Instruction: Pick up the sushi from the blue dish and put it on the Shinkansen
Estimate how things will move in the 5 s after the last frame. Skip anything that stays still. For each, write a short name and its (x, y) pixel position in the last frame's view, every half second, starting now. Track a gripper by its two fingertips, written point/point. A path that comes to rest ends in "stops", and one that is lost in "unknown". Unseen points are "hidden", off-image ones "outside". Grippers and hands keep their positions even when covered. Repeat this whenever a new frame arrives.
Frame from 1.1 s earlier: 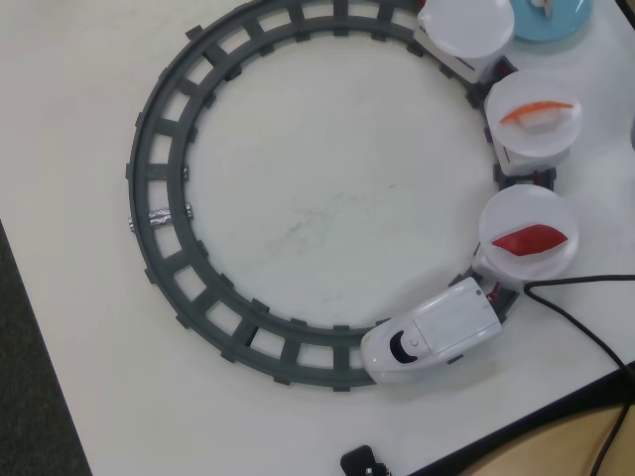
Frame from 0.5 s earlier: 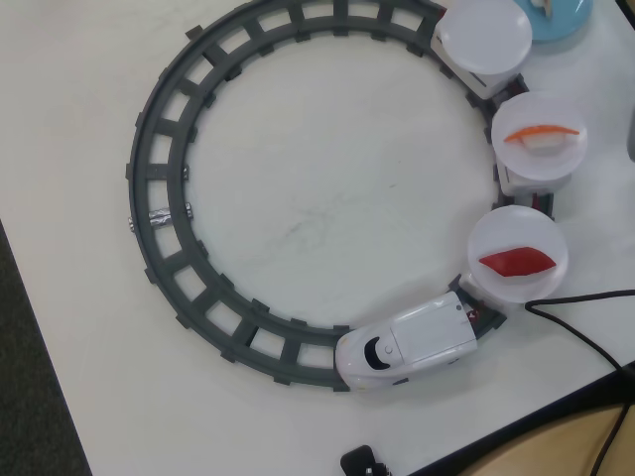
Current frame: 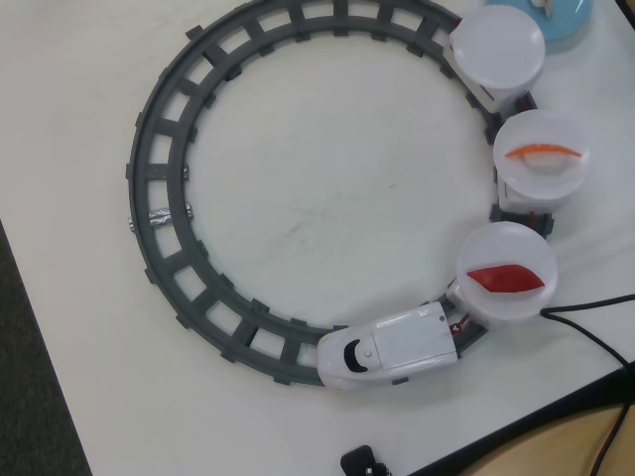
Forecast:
shrimp sushi: (542, 2) (542, 2) (542, 2) (542, 2) (542, 2) hidden hidden (559, 64) (542, 208) (540, 198) (558, 229)
white toy Shinkansen locomotive: (388, 347) (364, 351) (342, 353) (321, 353) (302, 351) (283, 346) (264, 340) (246, 331) (231, 320) (214, 307) (200, 294)
red tuna sushi: (506, 279) (491, 296) (475, 310) (457, 322) (439, 332) (420, 341) (398, 348) (377, 353) (354, 355) (330, 356) (308, 352)
orange salmon sushi: (544, 156) (544, 176) (541, 194) (536, 213) (529, 231) (521, 249) (510, 267) (497, 283) (482, 298) (465, 312) (447, 323)
train car with white plate: (505, 274) (493, 290) (478, 304) (460, 317) (444, 327) (426, 336) (406, 344) (385, 350) (364, 353) (341, 354) (320, 352)
train car with white plate: (541, 160) (542, 179) (539, 199) (534, 217) (527, 234) (520, 251) (508, 269) (496, 285) (482, 298) (464, 312) (447, 324)
train car with white plate: (495, 55) (508, 70) (517, 87) (525, 103) (533, 119) (538, 137) (541, 155) (542, 173) (540, 192) (535, 213) (528, 231)
white robot gripper: outside outside (564, 10)/(548, 0) (548, 16)/(513, 3) (548, 15)/(507, 12) (542, 8)/(526, 0) (546, 0)/(534, 0) (534, 87)/(545, 62) (532, 224)/(536, 200) (530, 215)/(533, 188) (538, 247)/(542, 210)

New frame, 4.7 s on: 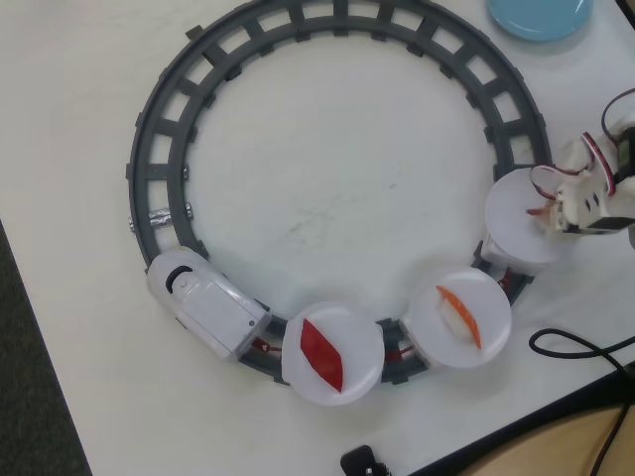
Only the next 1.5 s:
shrimp sushi: (556, 216) (559, 237) (555, 259) (545, 278)
white toy Shinkansen locomotive: (208, 302) (195, 288) (184, 273) (175, 259)
red tuna sushi: (321, 355) (299, 351) (277, 345) (257, 338)
orange salmon sushi: (458, 316) (439, 328) (420, 336) (401, 343)
train car with white plate: (333, 354) (311, 350) (290, 346) (270, 340)
train car with white plate: (458, 317) (439, 329) (420, 339) (401, 346)
train car with white plate: (533, 220) (525, 238) (516, 255) (505, 271)
white robot gripper: (545, 235)/(547, 205) (533, 256)/(538, 213) (486, 269)/(500, 219) (485, 109)/(501, 88)

